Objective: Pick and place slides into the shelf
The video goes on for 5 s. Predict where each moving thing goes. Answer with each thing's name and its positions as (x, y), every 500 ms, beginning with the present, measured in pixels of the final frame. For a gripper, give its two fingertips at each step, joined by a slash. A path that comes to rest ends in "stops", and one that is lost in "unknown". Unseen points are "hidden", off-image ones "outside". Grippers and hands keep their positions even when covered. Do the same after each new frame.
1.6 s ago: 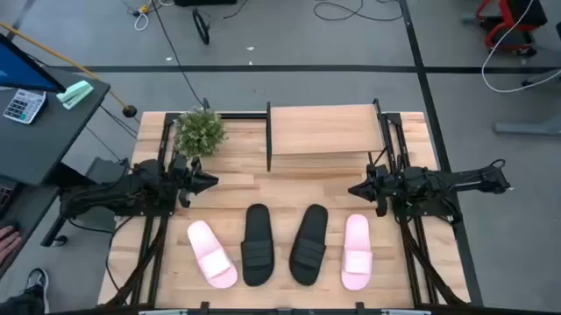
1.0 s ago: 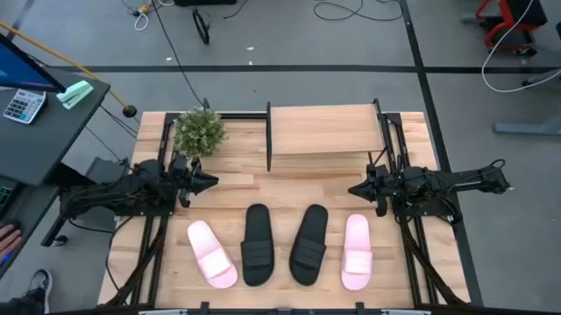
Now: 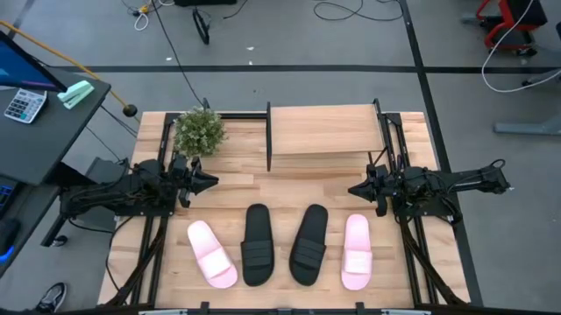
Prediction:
robot's left gripper: (219, 180)/(218, 183) (219, 180)/(218, 183) (219, 180)/(218, 183) (219, 180)/(218, 183) (219, 180)/(218, 183) (219, 180)/(218, 183) (219, 180)/(218, 183) (219, 180)/(218, 183) (218, 175)/(217, 179) (211, 160)/(210, 162) (220, 151)/(220, 154)
robot's right gripper: (347, 191)/(347, 191) (347, 191)/(347, 191) (347, 191)/(347, 191) (347, 191)/(347, 191) (347, 191)/(347, 191) (347, 191)/(347, 191) (347, 191)/(347, 191) (347, 191)/(347, 190) (347, 185)/(347, 185) (349, 174)/(349, 173) (355, 160)/(355, 159)

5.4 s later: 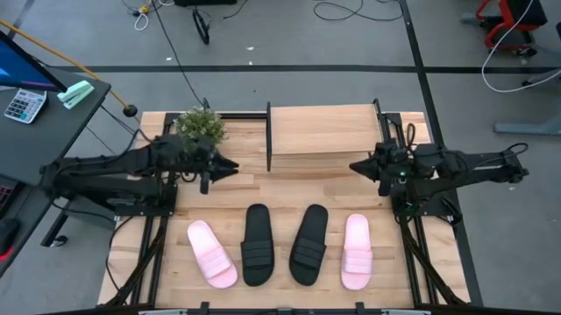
pink slide sandal: (357, 252) (357, 252) (357, 252) (357, 252) (357, 252) (357, 252) (357, 252) (360, 250) (367, 246) (375, 216) (369, 180)
robot's left gripper: (240, 166)/(239, 172) (253, 175)/(254, 181) (253, 211)/(253, 218) (234, 231)/(234, 239) (227, 239)/(227, 245) (231, 233)/(232, 239) (232, 230)/(234, 235) (233, 229)/(234, 234) stops
robot's right gripper: (347, 168)/(347, 167) (348, 205)/(347, 203) (339, 219)/(339, 215) (334, 230)/(334, 225) (340, 250)/(339, 246) (356, 261)/(355, 255) (355, 261)/(354, 247) (358, 263)/(357, 251) (369, 261)/(368, 260) (386, 229)/(386, 228) (375, 190)/(375, 190)

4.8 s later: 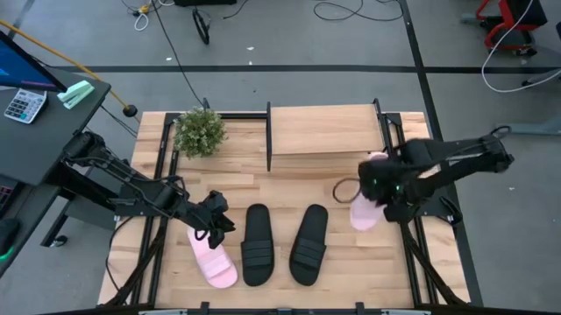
pink slide sandal: (372, 192) (366, 163) (359, 138) (352, 114) (359, 125) (363, 133) stops
robot's right gripper: (376, 205)/(376, 205) (370, 176)/(370, 175) (358, 158)/(358, 158) (359, 128)/(359, 127) (366, 142)/(365, 142) (370, 143)/(370, 142) (373, 141)/(372, 138) (376, 138)/(375, 131) (380, 134)/(380, 124) (356, 154)/(355, 145) (345, 165)/(343, 155)

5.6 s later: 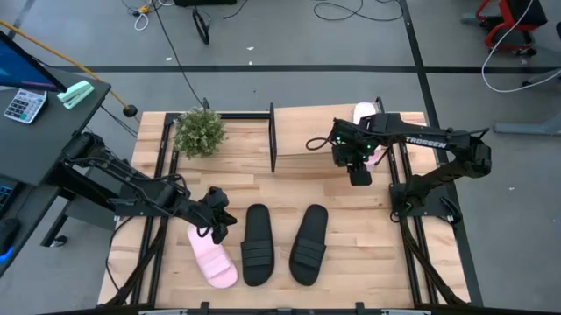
pink slide sandal: (212, 255) (212, 255) (212, 255) (212, 255) (212, 255) (212, 255) (212, 255) (212, 255) (212, 257) (214, 253) (238, 226)
robot's left gripper: (237, 221)/(237, 222) (237, 220)/(237, 222) (231, 234)/(232, 236) (210, 253)/(213, 257) (199, 255)/(203, 260) (202, 249)/(208, 256) (209, 254)/(214, 263) (213, 258)/(218, 268) (212, 267)/(213, 268) (211, 273)/(211, 273) (241, 231)/(241, 231)
robot's right gripper: (347, 173)/(346, 164) (357, 171)/(356, 162) (362, 176)/(362, 166) (360, 187)/(360, 177) (348, 210)/(347, 200) (341, 226)/(341, 216) (324, 226)/(322, 216) (320, 227)/(318, 218) (319, 227)/(318, 219) (322, 226)/(321, 221) (341, 213)/(340, 212)

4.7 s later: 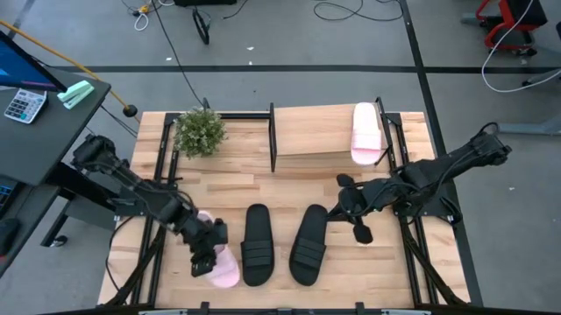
pink slide sandal: (216, 250) (254, 210) (288, 173) (307, 150) (313, 139) (324, 135) (328, 124) (328, 122) (326, 127) (324, 136) (326, 138)
robot's left gripper: (216, 264)/(216, 264) (258, 212)/(258, 212) (290, 181)/(290, 181) (305, 158)/(305, 159) (310, 150)/(309, 151) (320, 146)/(320, 147) (324, 137)/(323, 138) (325, 127)/(325, 128) (326, 138)/(325, 139) (320, 146)/(320, 146) (323, 149)/(323, 149)
robot's right gripper: (327, 221)/(326, 218) (347, 213)/(346, 213) (354, 216)/(354, 216) (351, 207)/(351, 207) (344, 195)/(344, 195) (337, 195)/(337, 195) stops

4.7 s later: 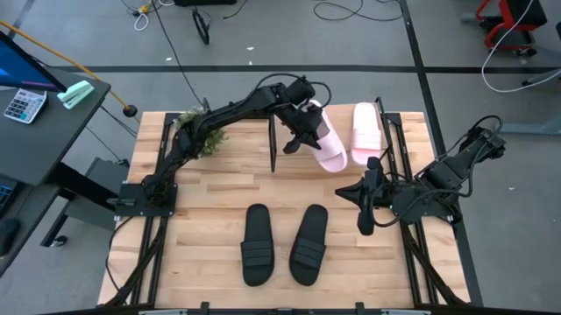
robot's left gripper: (321, 148)/(321, 148) (324, 151)/(323, 151) (328, 148)/(327, 149) (331, 142)/(328, 149) (332, 139)/(328, 152) (333, 132)/(328, 146) (327, 131)/(322, 144) (321, 130)/(317, 144) (297, 144)/(297, 156) (282, 173)/(284, 185) (270, 196)/(274, 208)
robot's right gripper: (335, 192)/(335, 192) (335, 192)/(336, 192) (335, 192)/(336, 192) (335, 192)/(336, 192) (335, 193)/(336, 192) (335, 193)/(336, 192) (336, 194)/(336, 193) (340, 194)/(341, 193) (355, 177)/(355, 176) (362, 166)/(363, 165) (364, 168)/(365, 165)

